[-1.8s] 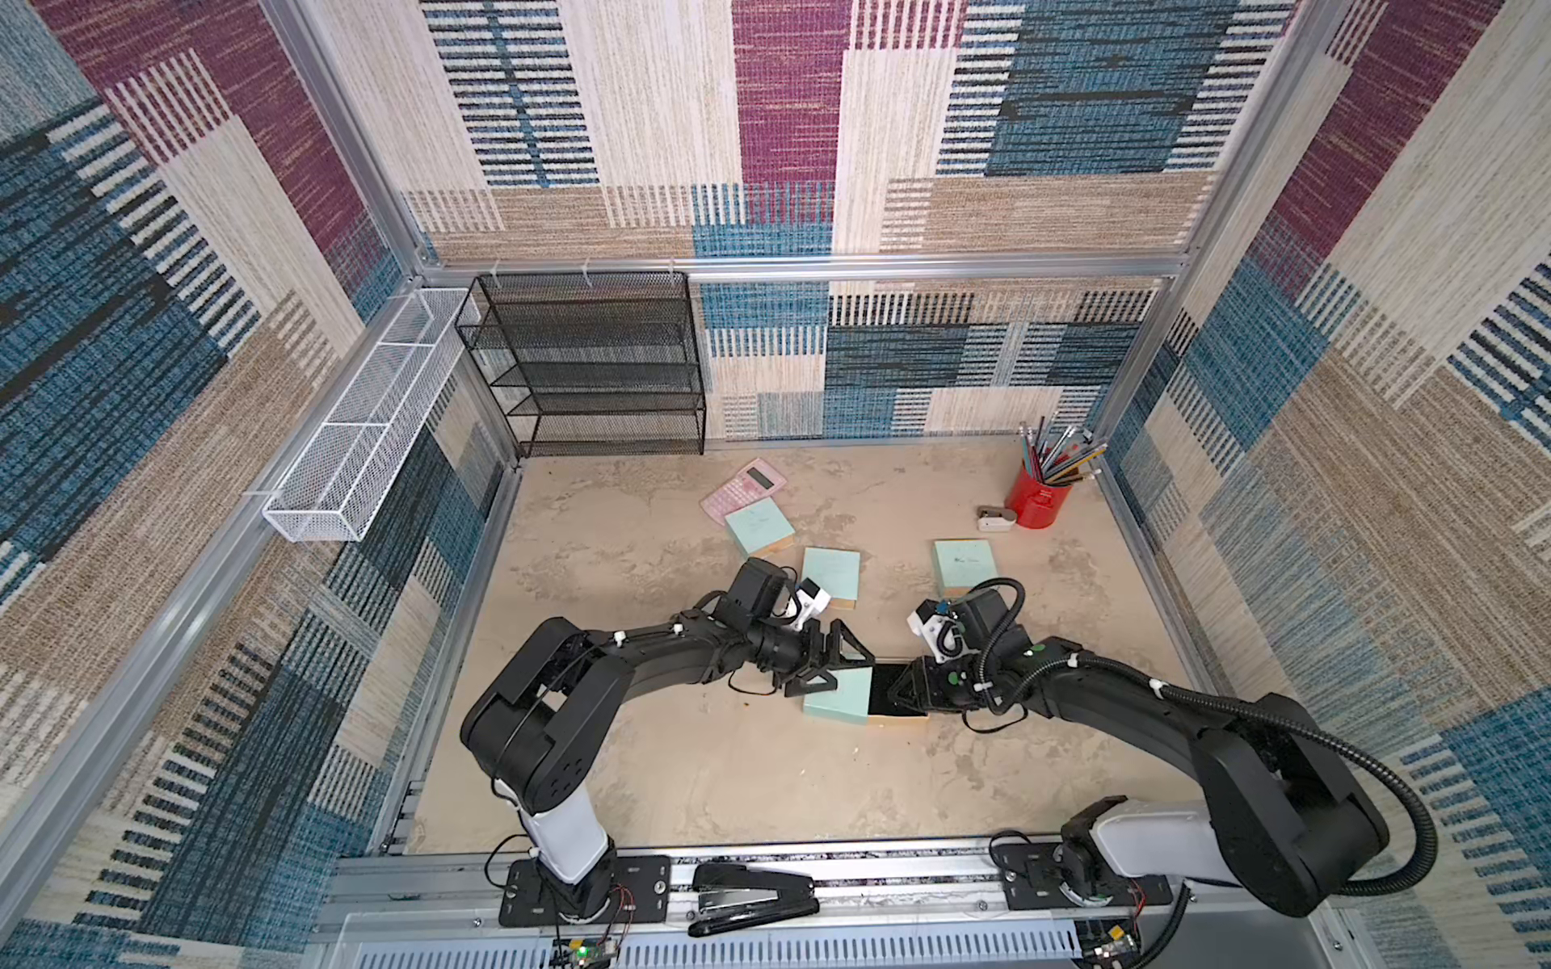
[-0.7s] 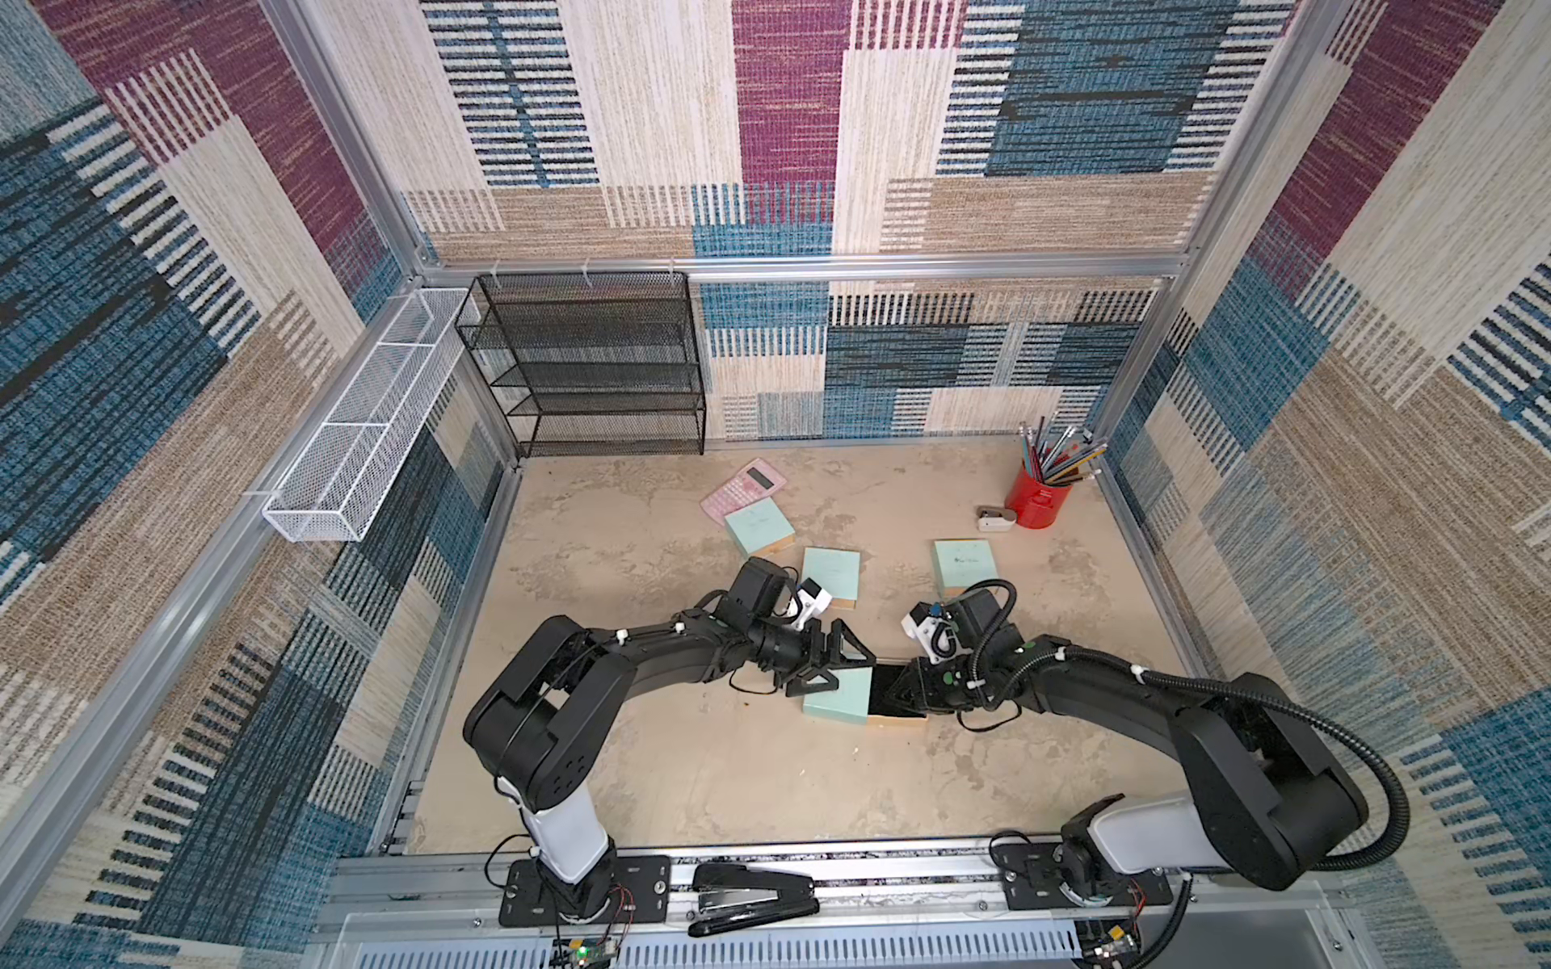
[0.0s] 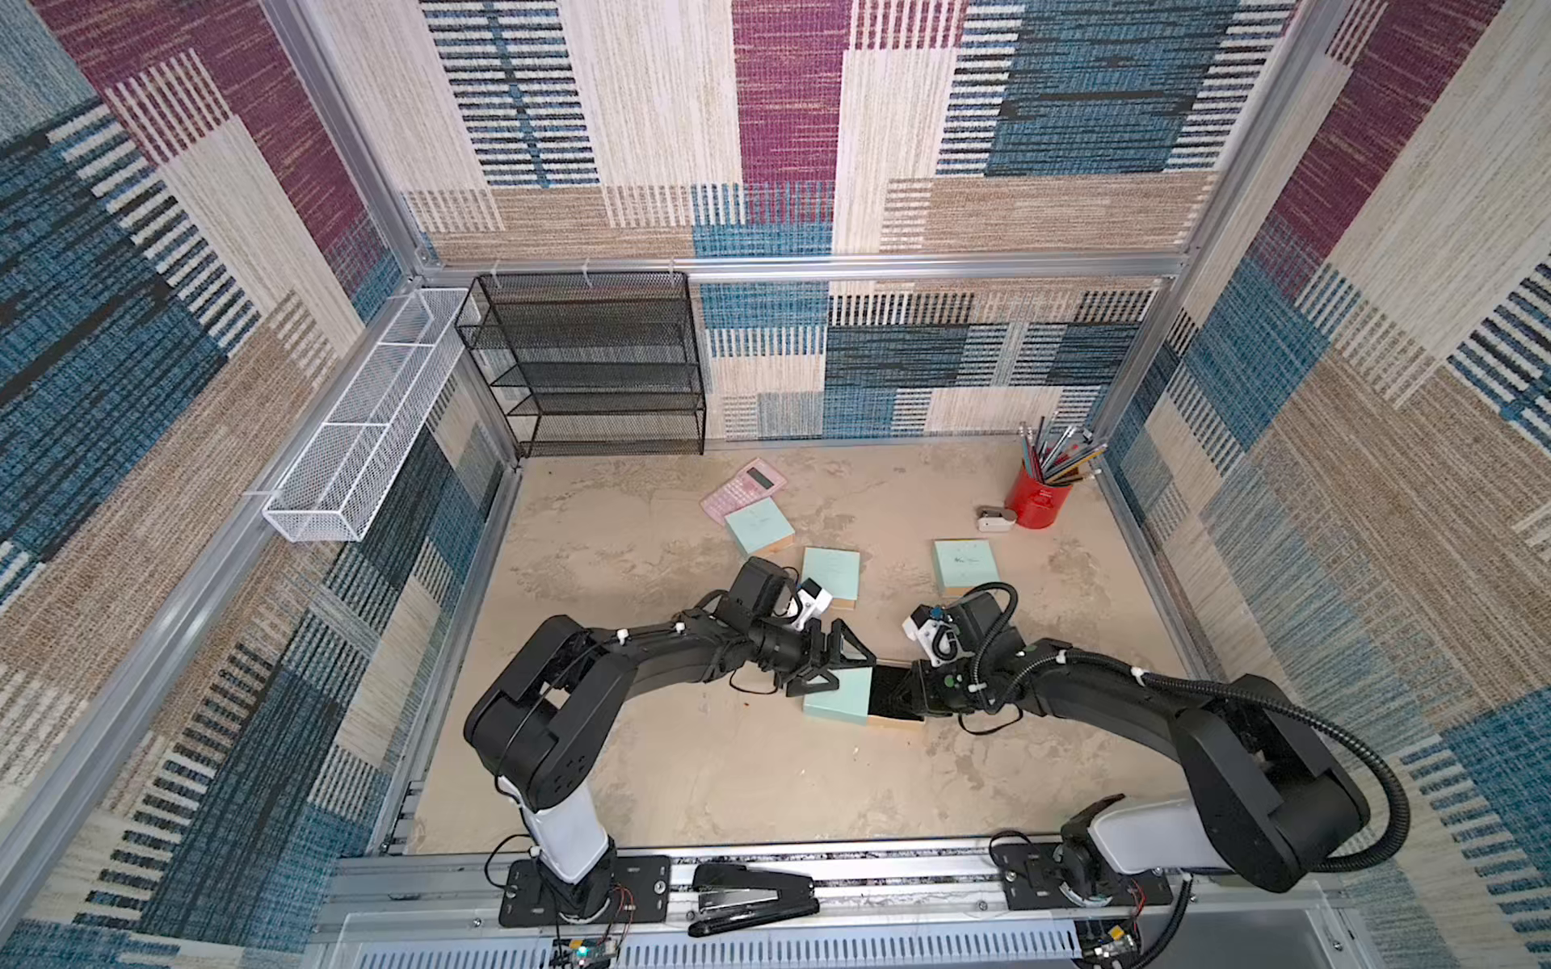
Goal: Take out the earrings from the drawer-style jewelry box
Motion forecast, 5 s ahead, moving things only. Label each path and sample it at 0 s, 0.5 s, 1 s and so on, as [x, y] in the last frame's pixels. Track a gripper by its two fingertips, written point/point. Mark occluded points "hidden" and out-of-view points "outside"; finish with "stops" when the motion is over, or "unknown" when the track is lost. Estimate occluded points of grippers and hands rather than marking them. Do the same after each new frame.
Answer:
robot's left gripper: [839, 685]/[875, 663] [839, 685]/[875, 663] [839, 684]/[875, 663] [840, 679]/[875, 658] [840, 647]/[877, 633] [812, 639]/[853, 644] stops
robot's right gripper: [889, 702]/[893, 702] [887, 702]/[889, 702] [886, 696]/[887, 696] [905, 655]/[906, 656] [991, 636]/[993, 637] [1043, 645]/[1044, 646] [1047, 649]/[1048, 650] [1042, 653]/[1044, 655] [1042, 653]/[1043, 655] [1044, 651]/[1047, 654] [1049, 632]/[1056, 640]

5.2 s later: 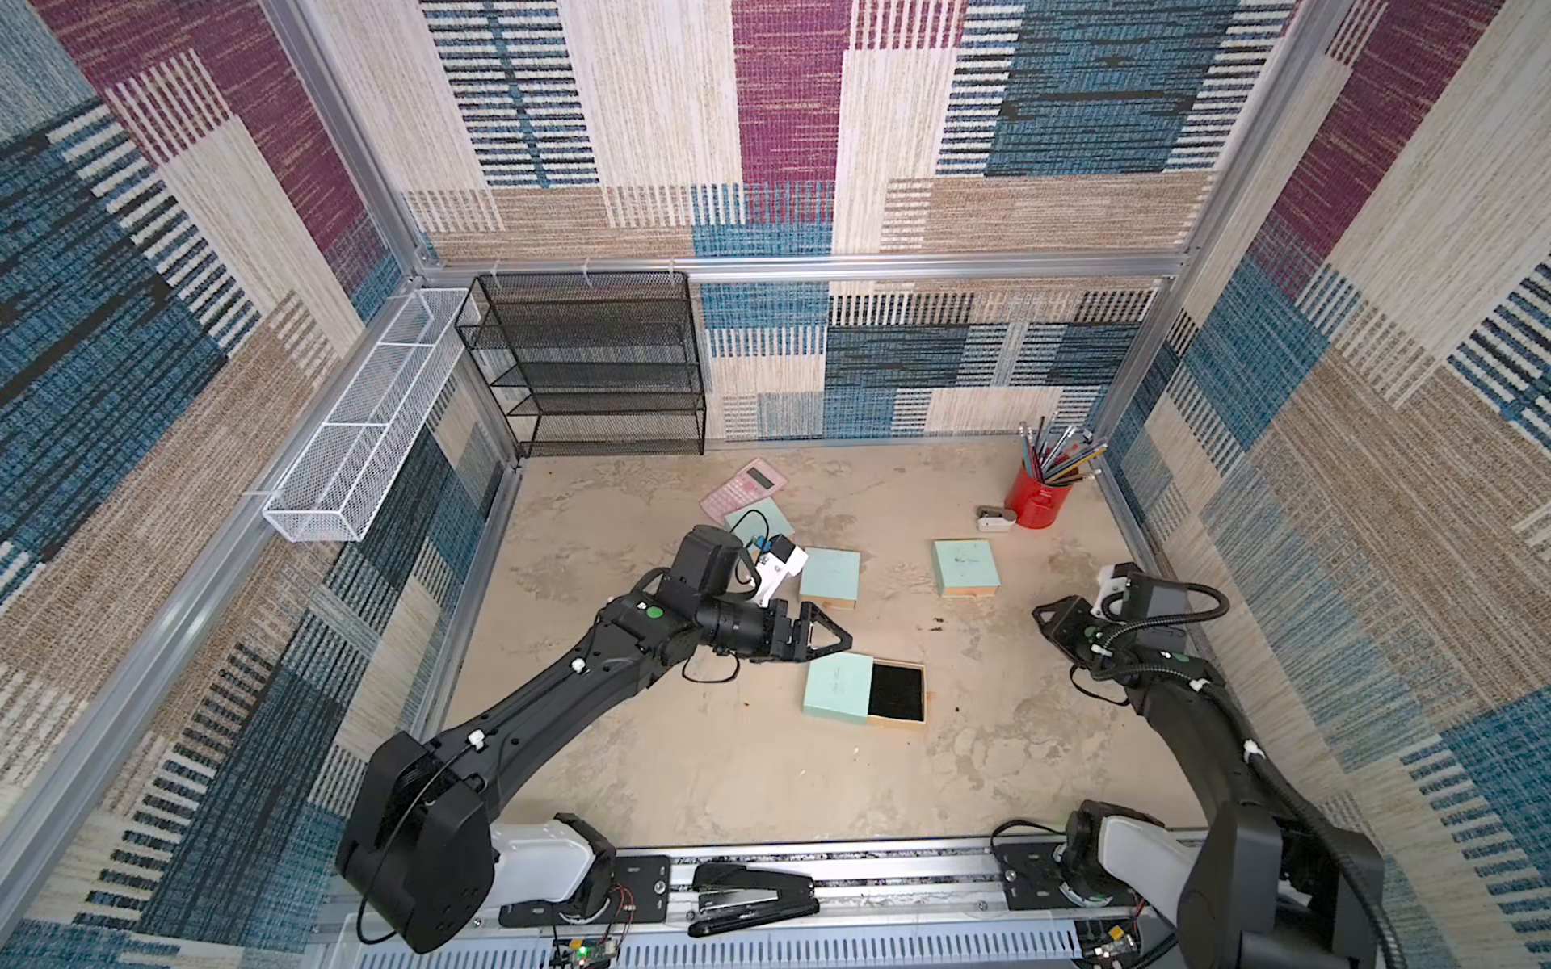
robot's left gripper: [811, 645]/[850, 643] [785, 666]/[823, 647] [796, 673]/[829, 643] [815, 677]/[848, 648] [819, 667]/[851, 639] [819, 663]/[852, 635] [830, 661]/[861, 632] [839, 666]/[869, 636] [844, 669]/[873, 638] [844, 667]/[873, 636] [806, 673]/[838, 651]
robot's right gripper: [1032, 610]/[1048, 624] [919, 678]/[958, 701] [886, 690]/[922, 712] [884, 682]/[920, 703] [892, 666]/[930, 688] [892, 663]/[933, 688] [883, 659]/[923, 681] [877, 654]/[913, 677] [871, 658]/[904, 681] [871, 657]/[905, 680] [880, 623]/[919, 643]

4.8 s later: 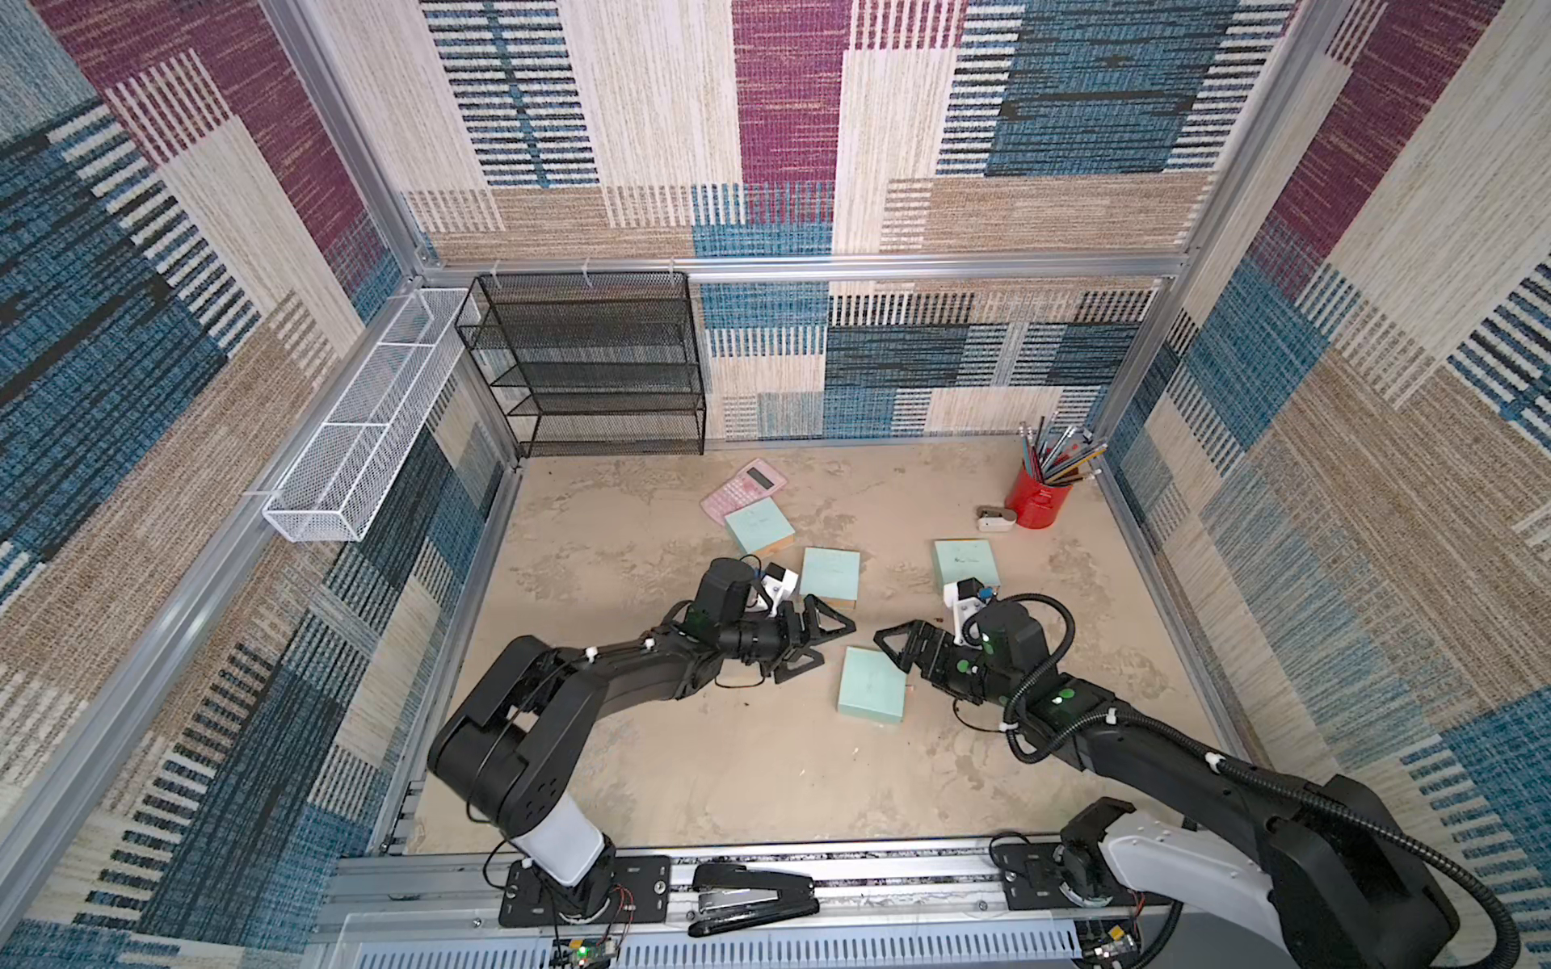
mint drawer-style jewelry box: [872, 686] [872, 686] [871, 689] [878, 684] [888, 679] [889, 678] [889, 678] [886, 679] [881, 681] [880, 681] [905, 658]
robot's left gripper: [825, 658]/[855, 628] [810, 724]/[837, 716] [839, 732]/[858, 727] [846, 706]/[865, 698] [851, 684]/[871, 675] [767, 646]/[806, 633] [744, 653]/[788, 646] stops
robot's right gripper: [877, 636]/[914, 657] [859, 617]/[897, 634] [862, 646]/[894, 662] [870, 665]/[903, 683] [899, 644]/[942, 668] [867, 663]/[924, 673] [848, 663]/[909, 666] [856, 674]/[918, 667] [852, 683]/[912, 671] [851, 683]/[911, 670] [862, 674]/[918, 661]

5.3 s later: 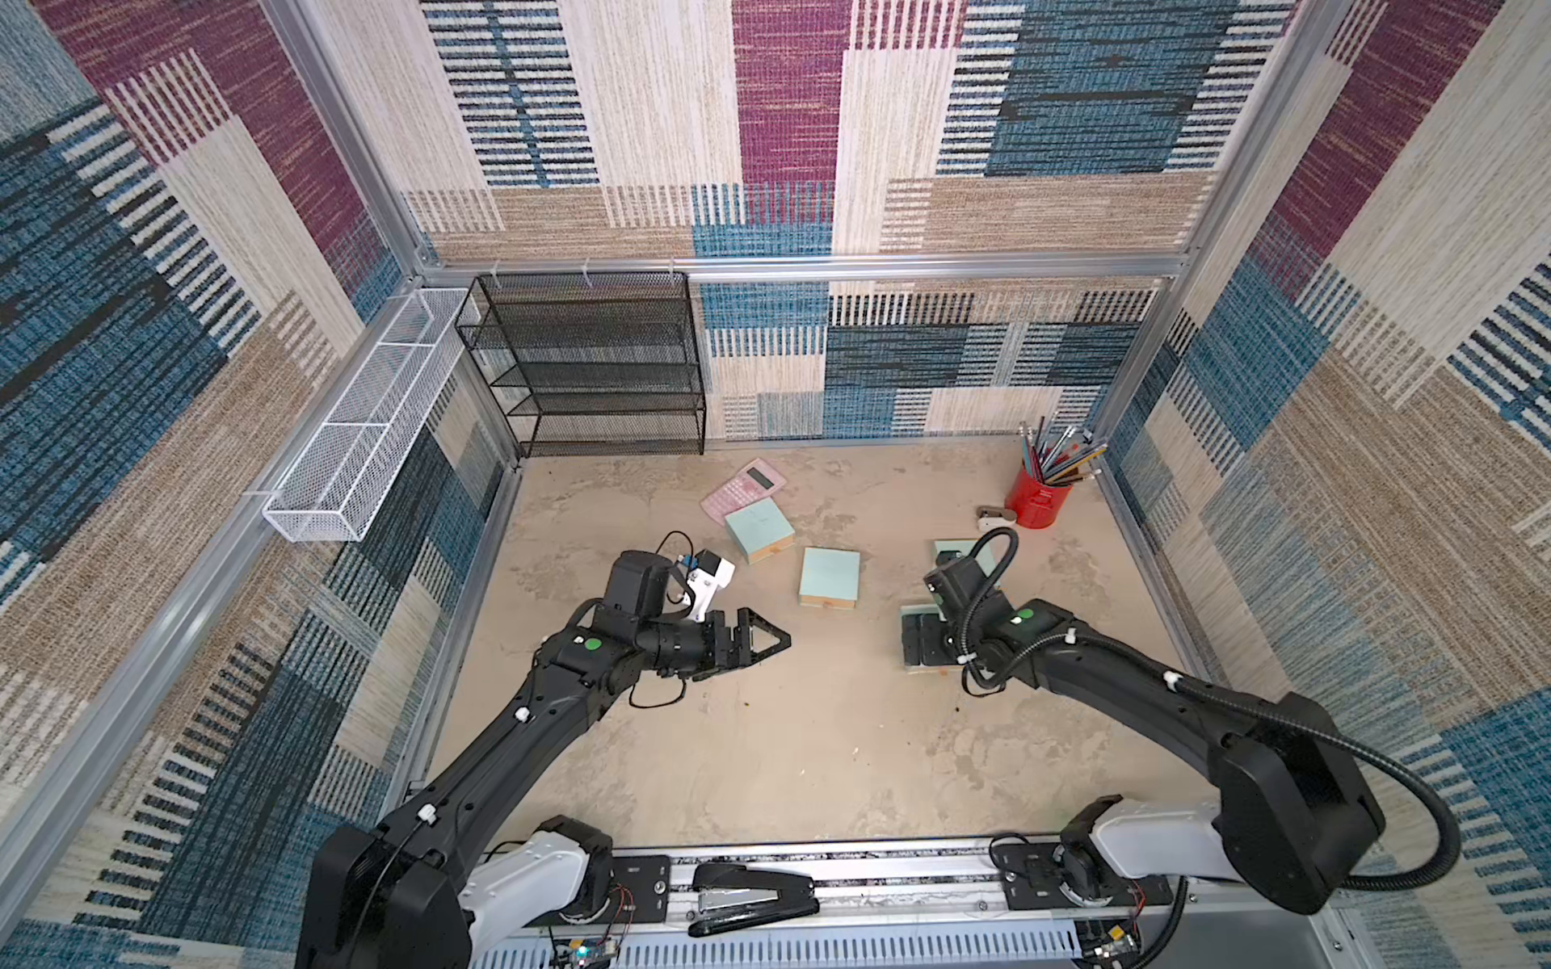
mint drawer-style jewelry box: [931, 635] [1032, 581] [1054, 589] [1054, 601] [1056, 609] stops
robot's right gripper: [905, 638]/[963, 636] [1009, 566]/[1068, 586] [1034, 578]/[1093, 594] [1030, 593]/[1089, 604] [1025, 601]/[1089, 612] [1031, 572]/[1095, 588] [1031, 540]/[1049, 546] [1041, 559]/[1052, 562] [1032, 574]/[1040, 577] [1030, 523]/[1074, 544] [1058, 594]/[1108, 639]

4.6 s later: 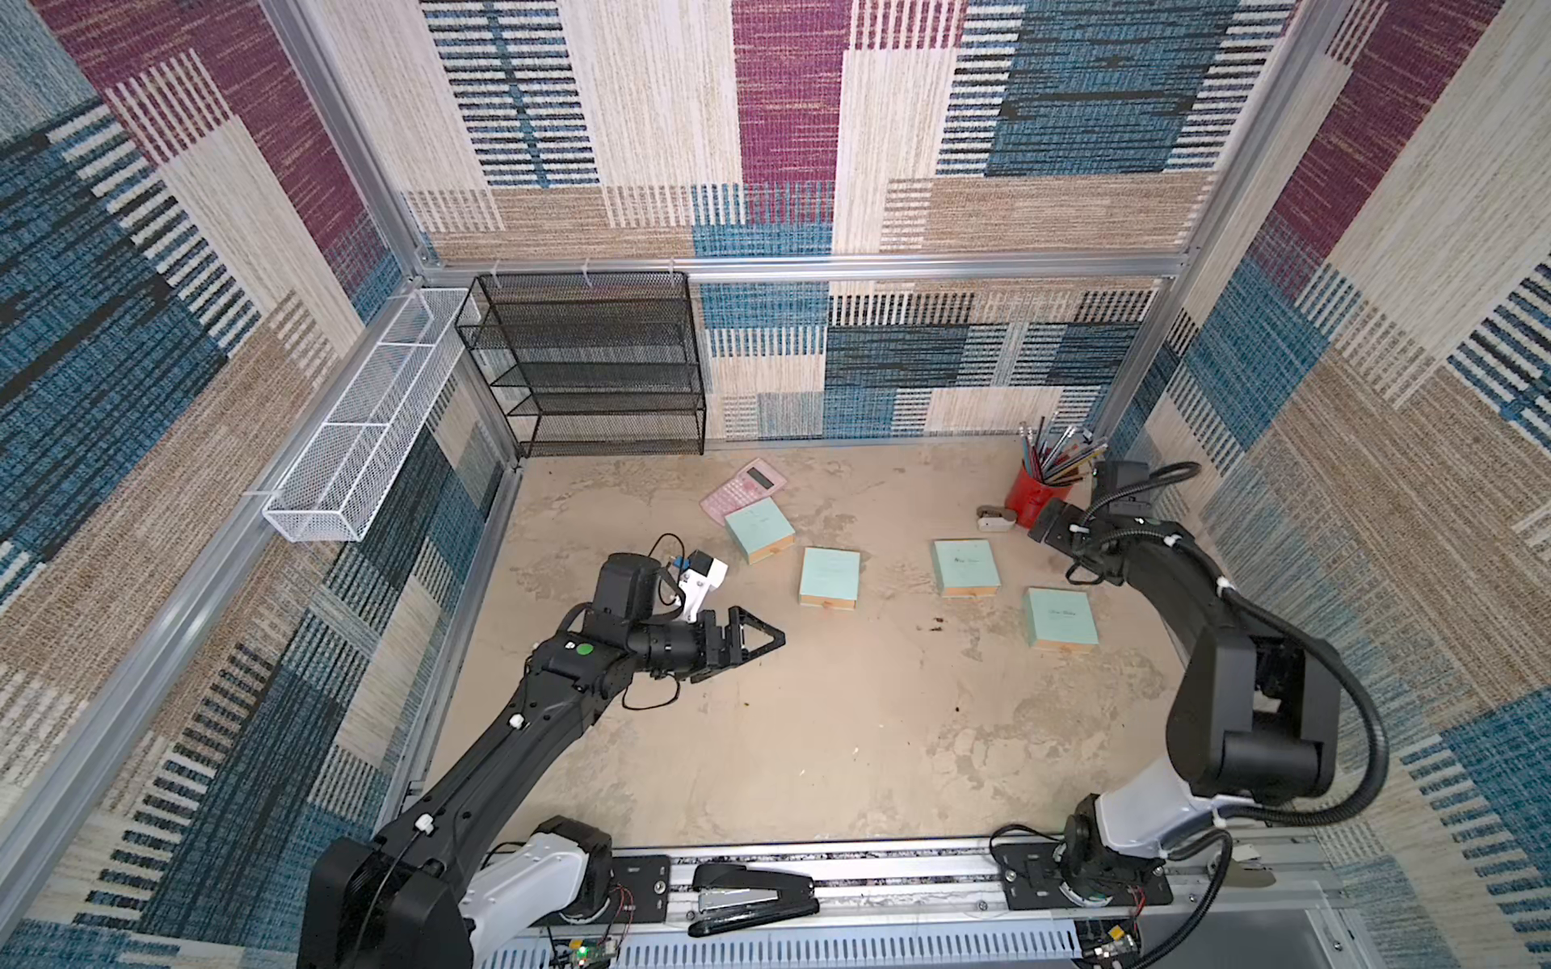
mint drawer-style jewelry box: [965, 567] [965, 567] [965, 567] [965, 567] [965, 567] [946, 574] [927, 582] [912, 589] [902, 596] [892, 603] [860, 642]
robot's left gripper: [748, 654]/[782, 639] [748, 651]/[783, 636] [749, 651]/[783, 636] [749, 650]/[783, 635] [751, 647]/[784, 632] [753, 655]/[786, 639] [755, 651]/[788, 635] [754, 654]/[787, 634] [779, 671]/[805, 646] [815, 673]/[837, 651] [801, 681]/[820, 661]
robot's right gripper: [1040, 525]/[1097, 556] [1054, 601]/[1103, 647] [1043, 593]/[1087, 639] [1035, 592]/[1076, 637] [1000, 550]/[1053, 580] [959, 540]/[1012, 557] [923, 550]/[971, 566] [883, 609]/[931, 622] [895, 537]/[941, 549] [865, 575]/[900, 581] [845, 635]/[874, 633]

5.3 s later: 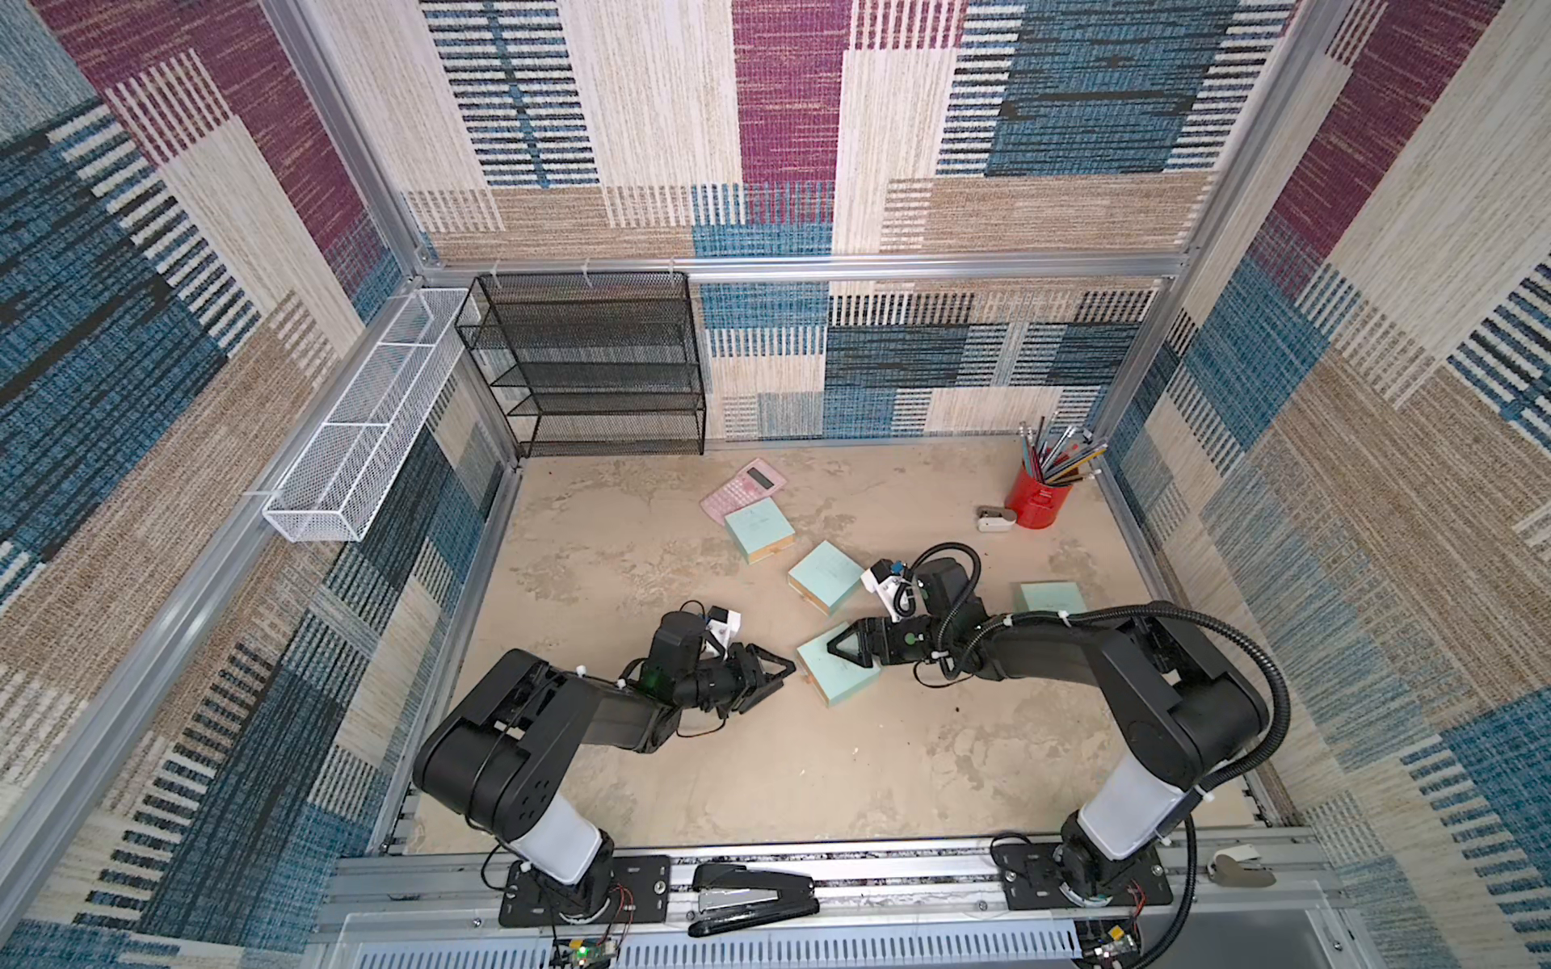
mint drawer-style jewelry box: [838, 664] [836, 666] [832, 668] [828, 669] [824, 671] [814, 674] [805, 676] [795, 681] stops
robot's left gripper: [783, 682]/[795, 668] [791, 697]/[799, 686] [799, 695]/[805, 686] [800, 689]/[801, 688] [793, 692]/[793, 690] [781, 691]/[782, 690] [766, 703]/[767, 702] [749, 710]/[750, 709] [742, 714]/[744, 712] [736, 717]/[746, 707] [726, 673]/[743, 665]
robot's right gripper: [829, 647]/[858, 645] [826, 650]/[856, 652] [827, 656]/[855, 659] [833, 656]/[857, 658] [841, 660]/[851, 661] [840, 657]/[846, 657] [840, 657]/[846, 657] [838, 655]/[844, 655] [836, 654]/[843, 655] [838, 636]/[850, 636] [847, 593]/[884, 593]

